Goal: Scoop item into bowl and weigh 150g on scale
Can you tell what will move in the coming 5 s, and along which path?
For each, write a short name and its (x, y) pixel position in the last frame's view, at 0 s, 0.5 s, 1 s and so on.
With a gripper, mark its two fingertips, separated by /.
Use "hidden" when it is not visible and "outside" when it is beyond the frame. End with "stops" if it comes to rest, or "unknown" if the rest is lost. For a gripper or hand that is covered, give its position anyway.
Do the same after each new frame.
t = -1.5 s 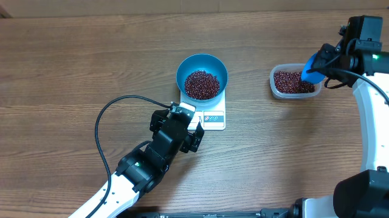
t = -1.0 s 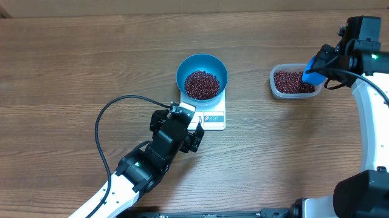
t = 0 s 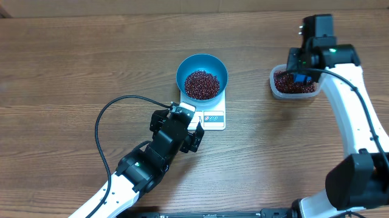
blue measuring scoop: (302, 75) (301, 79) (300, 82) (298, 83) (297, 83) (292, 81) (292, 81) (294, 81) (296, 80) stops
robot's right gripper: (302, 64)/(302, 64) (302, 70)/(302, 70) (295, 74)/(295, 74) (289, 76)/(289, 76) (288, 77)/(288, 77) (286, 76)/(286, 76) (288, 75)/(288, 75) (301, 77)/(301, 77) (301, 76)/(301, 76) (303, 76)/(303, 76) (312, 76)/(312, 76)

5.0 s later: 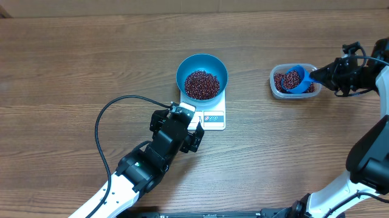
blue measuring scoop: (298, 79) (297, 75) (296, 71) (275, 65) (241, 58) (220, 54) (218, 57) (215, 59) (213, 60) stops
robot's right gripper: (312, 76)/(312, 76) (315, 76)/(315, 76) (312, 70)/(312, 70) (301, 60)/(301, 60) (256, 47)/(256, 47) (229, 51)/(229, 51) (229, 52)/(229, 52) (220, 58)/(220, 58) stops

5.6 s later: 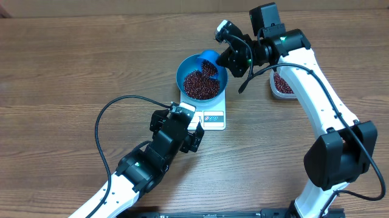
robot's right gripper: (219, 61)/(219, 61) (217, 64)/(217, 64) (216, 65)/(216, 65) (217, 66)/(217, 66) (217, 67)/(217, 67) (217, 68)/(217, 68) (217, 69)/(217, 69) (217, 68)/(217, 68) (217, 67)/(217, 67) (218, 65)/(218, 65) (224, 58)/(224, 58)

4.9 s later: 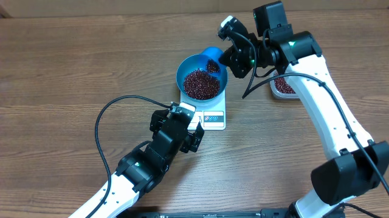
blue measuring scoop: (215, 60) (216, 59) (218, 59) (218, 57) (218, 55) (218, 54) (215, 58) (221, 54) (237, 47) (265, 46) (296, 54)
robot's right gripper: (223, 59)/(223, 59) (226, 59)/(226, 59) (226, 59)/(226, 59) (227, 58)/(227, 58) (226, 55)/(226, 55) (226, 54)/(226, 54) (225, 56)/(225, 56) (238, 49)/(238, 49) (251, 44)/(251, 44) (285, 45)/(285, 45) (308, 51)/(308, 51)

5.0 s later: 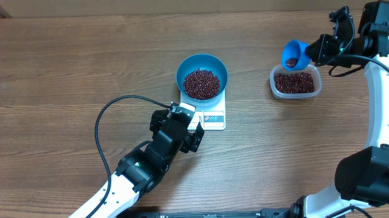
blue measuring scoop: (298, 54) (304, 60) (310, 63) (291, 51) (241, 51) (213, 60) (209, 68) (209, 66) (210, 71) (208, 74) (207, 77)
robot's right gripper: (309, 52)/(309, 52) (318, 57)/(318, 57) (309, 55)/(309, 55) (290, 49)/(290, 49) (250, 48)/(250, 48) (222, 59)/(222, 59) (216, 65)/(216, 65) (216, 64)/(216, 64) (216, 67)/(216, 67) (216, 70)/(216, 70) (215, 74)/(215, 74)

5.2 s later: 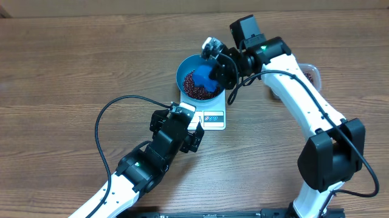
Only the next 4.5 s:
blue measuring scoop: (207, 78) (200, 83) (201, 79) (204, 76) (209, 71) (214, 65) (218, 60) (219, 61) (215, 64) (216, 64)
robot's right gripper: (212, 76)/(212, 76) (207, 81)/(207, 81) (208, 77)/(208, 77) (211, 76)/(211, 76) (219, 67)/(219, 67) (225, 62)/(225, 62) (229, 58)/(229, 58) (230, 59)/(230, 59) (224, 64)/(224, 64) (224, 64)/(224, 64)

